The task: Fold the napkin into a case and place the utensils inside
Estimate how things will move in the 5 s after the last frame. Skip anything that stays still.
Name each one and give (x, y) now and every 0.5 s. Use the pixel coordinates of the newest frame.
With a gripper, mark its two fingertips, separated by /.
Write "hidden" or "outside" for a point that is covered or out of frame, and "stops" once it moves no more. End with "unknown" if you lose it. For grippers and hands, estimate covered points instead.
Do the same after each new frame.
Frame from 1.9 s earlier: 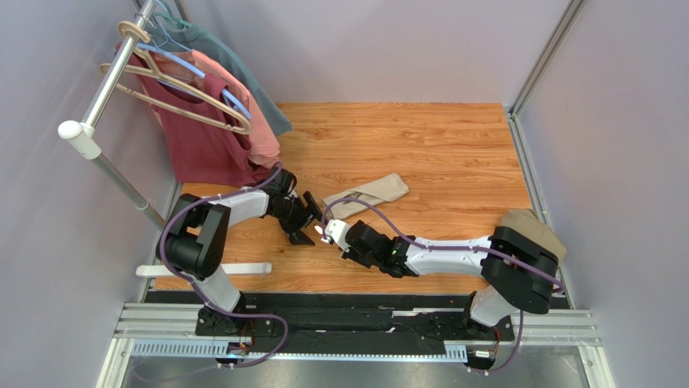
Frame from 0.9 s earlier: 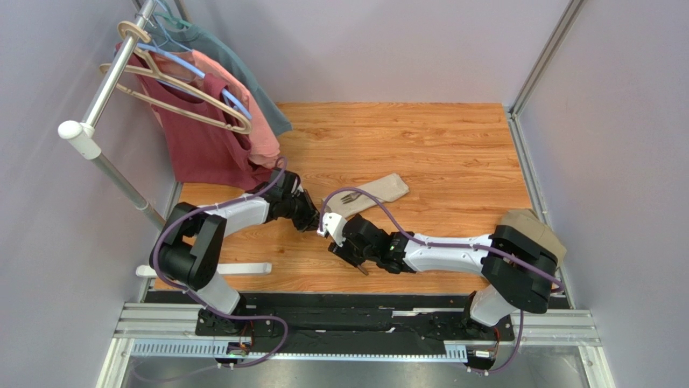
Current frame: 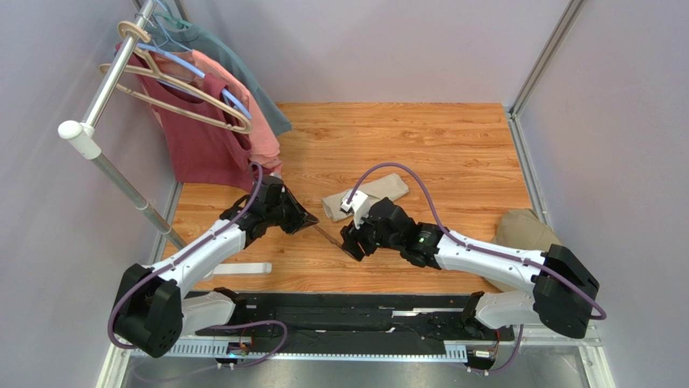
copper knife: (332, 239) (328, 232) hidden hidden (341, 238) (343, 224) (344, 205) stops
robot's left gripper: (317, 220)/(317, 220) (318, 216)/(318, 216) (314, 237)/(323, 233) (316, 245)/(322, 243) (321, 249)/(322, 248) (322, 235)/(322, 235) (324, 218)/(324, 218) (326, 219)/(326, 219) (328, 223)/(328, 223) (329, 223)/(329, 223) (332, 217)/(332, 217)
robot's right gripper: (342, 247)/(353, 234) (336, 248)/(338, 246) (354, 230)/(355, 226) (356, 240)/(356, 236) (357, 238)/(357, 234) (369, 212)/(388, 187) (402, 172)/(402, 172) (399, 183)/(399, 183) stops

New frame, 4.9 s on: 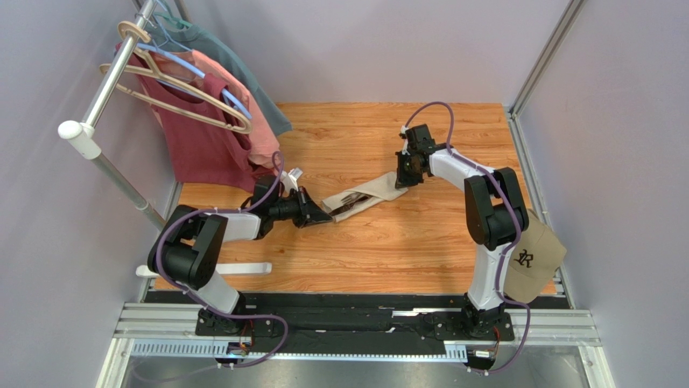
beige folded napkin: (366, 195) (367, 192) (366, 176) (367, 175) (367, 175) (370, 180) (375, 190) (377, 194) (378, 194) (376, 194) (374, 189)
copper knife: (348, 206) (349, 203) (354, 193) (354, 192) (355, 192) (359, 196) (359, 200) stops
copper fork: (362, 194) (363, 192) (362, 174) (363, 171) (363, 171) (365, 179) (367, 189) (370, 193) (370, 194) (370, 194) (369, 189)
robot's left gripper: (332, 218)/(332, 218) (338, 213)/(338, 213) (348, 202)/(348, 202) (347, 202)/(347, 202) (348, 202)/(348, 202) (351, 206)/(351, 206) (351, 211)/(351, 211) (352, 213)/(352, 213) (353, 215)/(353, 215) (353, 216)/(353, 216) (357, 212)/(357, 212)
robot's right gripper: (397, 187)/(397, 187) (396, 185)/(396, 185) (395, 183)/(395, 183) (392, 164)/(392, 164) (365, 161)/(365, 161) (349, 169)/(349, 169) (353, 191)/(353, 191) (390, 168)/(390, 168) (406, 183)/(406, 183) stops

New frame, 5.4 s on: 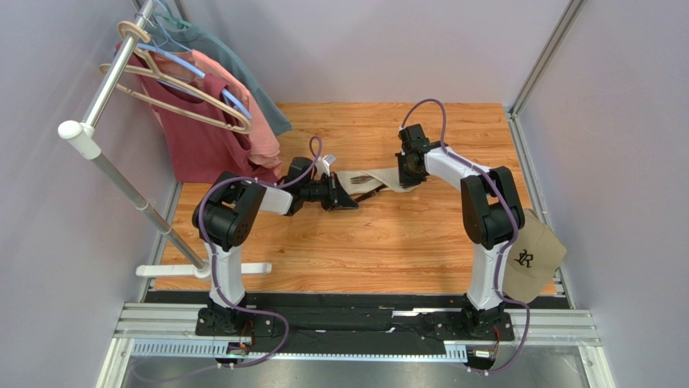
beige folded napkin: (376, 181) (377, 181) (379, 182) (382, 185) stops
robot's left gripper: (359, 207)/(359, 207) (358, 208)/(358, 208) (359, 210)/(359, 210) (361, 211)/(361, 211) (364, 211)/(364, 211) (364, 210)/(364, 210) (358, 219)/(365, 214) (355, 220)/(357, 219) (357, 217)/(357, 217) (360, 213)/(360, 213) (363, 208)/(363, 208)
robot's right gripper: (406, 186)/(406, 186) (392, 159)/(393, 159) (362, 171)/(362, 171) (356, 182)/(356, 182) (353, 188)/(353, 188) (384, 169)/(388, 169) (410, 182)/(412, 182) (414, 181)/(415, 181) (415, 188)/(415, 188) stops

